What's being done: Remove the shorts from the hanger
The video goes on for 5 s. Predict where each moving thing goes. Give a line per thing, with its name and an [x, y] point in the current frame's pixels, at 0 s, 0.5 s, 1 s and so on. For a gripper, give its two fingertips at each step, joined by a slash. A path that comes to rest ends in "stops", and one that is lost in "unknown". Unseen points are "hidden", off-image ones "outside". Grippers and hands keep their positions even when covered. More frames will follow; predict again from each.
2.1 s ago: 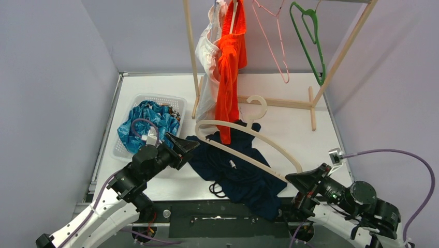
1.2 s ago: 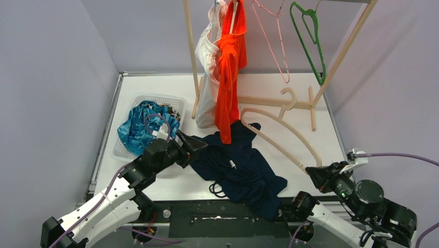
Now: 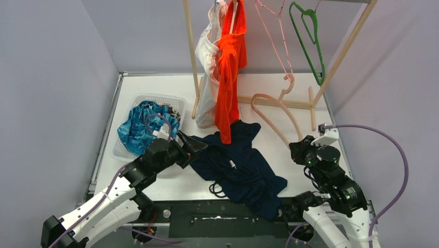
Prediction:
beige hanger: [279, 110] [278, 101] [285, 79] [292, 57] [290, 41] [290, 32] stops
robot's left gripper: [198, 154]/[206, 145] [198, 153]/[205, 145] [196, 153]/[205, 144] [197, 152]/[205, 143] [196, 152]/[205, 143] [196, 151]/[205, 142] [194, 149]/[203, 140] [196, 150]/[204, 141] [199, 155]/[207, 146] [207, 170]/[218, 163] [213, 174]/[223, 166]
robot's right gripper: [292, 143]/[292, 143] [294, 133]/[294, 133] [303, 118]/[304, 118] [306, 105]/[307, 105] [303, 88]/[304, 88] [306, 71]/[307, 71] [299, 71]/[300, 71] [295, 76]/[308, 77] [295, 118]/[308, 124] [250, 161]/[258, 166] [232, 169]/[233, 169]

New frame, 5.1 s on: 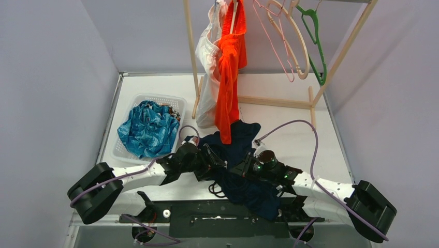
navy shorts: [238, 169] [238, 169] [237, 168] [231, 164] [222, 169] [221, 171] [221, 171] [222, 169] [213, 162] [195, 149] [167, 126]
robot's left gripper: [214, 173]/[224, 164] [216, 171]/[227, 162] [217, 166]/[217, 166] [198, 134]/[199, 134] [210, 157]/[210, 157] [193, 161]/[210, 165] [201, 170]/[216, 175] [213, 172]/[214, 172] [199, 162]/[201, 162] [184, 144]/[186, 144] [160, 118]/[162, 118]
robot's right gripper: [231, 170]/[231, 171] [227, 181]/[228, 181] [227, 175]/[232, 174] [252, 150]/[259, 152] [261, 153]/[268, 156] [258, 156]/[265, 160] [254, 157]/[262, 161] [254, 157]/[262, 161] [256, 158]/[264, 162] stops

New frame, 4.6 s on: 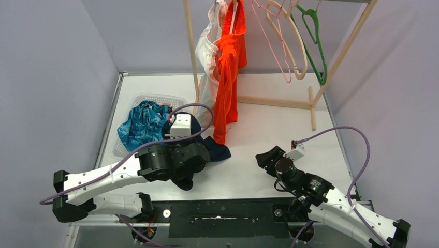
navy shorts: [191, 146] [159, 119] [144, 115] [146, 127] [148, 134] [147, 136] [146, 138] [146, 140] stops
robot's left gripper: [181, 140]/[183, 140] [148, 108]/[150, 107] [122, 94]/[124, 93] [144, 119]/[145, 119] [148, 142]/[152, 140] [132, 127]/[146, 117] [138, 114]/[145, 110] [153, 136]/[153, 136] [141, 133]/[149, 128] [137, 124]/[145, 118] [157, 144]/[160, 141]
robot's right gripper: [258, 156]/[265, 161] [258, 156]/[265, 161] [256, 156]/[264, 161] [254, 157]/[262, 161] [255, 157]/[263, 161] [258, 158]/[265, 162] [257, 158]/[265, 163] [258, 158]/[265, 163] [253, 154]/[263, 159] [250, 152]/[260, 157] [250, 150]/[262, 156]

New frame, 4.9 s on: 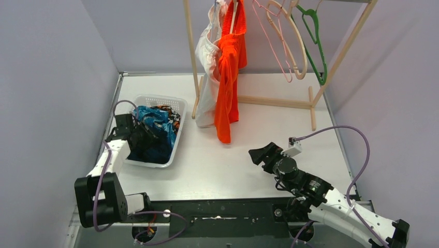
orange shorts: [230, 68] [230, 68] [230, 68] [230, 68] [230, 68] [231, 68] [237, 68] [236, 68] [236, 68] [241, 68] [242, 67]
cream hanger: [233, 19] [233, 19] [233, 19] [233, 19] [233, 19] [236, 20] [237, 21] [237, 20] [236, 20] [245, 20] [246, 21]
robot's left gripper: [156, 142]/[160, 138] [148, 136]/[155, 131] [141, 137]/[154, 129] [142, 137]/[155, 128] stops
robot's right gripper: [250, 151]/[262, 157] [245, 140]/[258, 144] [235, 130]/[254, 131] [235, 96]/[259, 96] [218, 69]/[241, 69] [224, 51]/[243, 52] [232, 51]/[247, 52] [233, 47]/[244, 47] [238, 49]/[241, 48] [249, 46]/[252, 46] [247, 45]/[250, 45]

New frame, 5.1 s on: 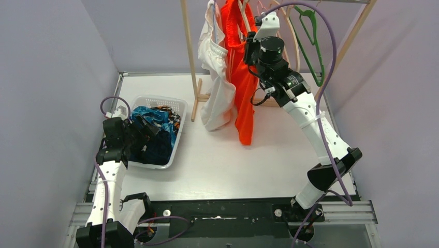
orange shorts: [241, 67] [242, 66] [243, 67] [244, 66] [247, 70] [253, 102] [259, 129] [264, 148] [251, 160] [239, 163] [239, 164]
cream hanger: [245, 21] [244, 19] [246, 20] [248, 21] [251, 26] [254, 70] [257, 105] [262, 123] [243, 141] [222, 144] [221, 142]
robot's left gripper: [145, 137]/[158, 129] [145, 137]/[158, 129] [145, 137]/[157, 129] [145, 137]/[157, 129] [145, 137]/[157, 129] [145, 138]/[159, 129] [149, 138]/[162, 130] [170, 134]/[183, 131] [169, 125]/[183, 123] [177, 135]/[188, 135] [192, 147]/[204, 149]
robot's right gripper: [248, 44]/[251, 44] [248, 40]/[251, 40] [251, 42]/[254, 42] [252, 44]/[255, 44] [255, 44]/[258, 43] [265, 86]/[268, 85] [271, 136]/[274, 136] [277, 154]/[279, 154] [264, 161]/[266, 159] [242, 156]/[243, 155] [244, 156]/[246, 155]

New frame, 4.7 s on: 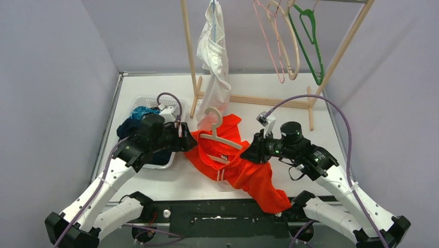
orange shorts: [239, 164] [239, 164] [239, 164] [238, 164] [239, 164] [239, 164] [239, 165] [238, 166] [234, 168] [233, 168] [231, 169]
cream hanger: [220, 141] [222, 142] [222, 143] [219, 144] [221, 146] [223, 147] [224, 147] [223, 147] [220, 151] [220, 156] [218, 157]
robot's left gripper: [185, 141]/[197, 143] [191, 140]/[200, 141] [195, 141]/[195, 141] [184, 135]/[184, 135] [184, 137]/[184, 137] [183, 137]/[183, 137] [189, 140]/[189, 140] [191, 137]/[191, 137] [195, 149]/[195, 149] stops
robot's right gripper: [242, 154]/[243, 153] [245, 158]/[246, 157] [246, 163]/[247, 162] [247, 165]/[249, 163] [250, 169]/[251, 167] [252, 170]/[253, 168] [254, 174]/[255, 172] [246, 161]/[248, 160] [239, 167]/[250, 162] [232, 153]/[240, 151] [224, 155]/[227, 155]

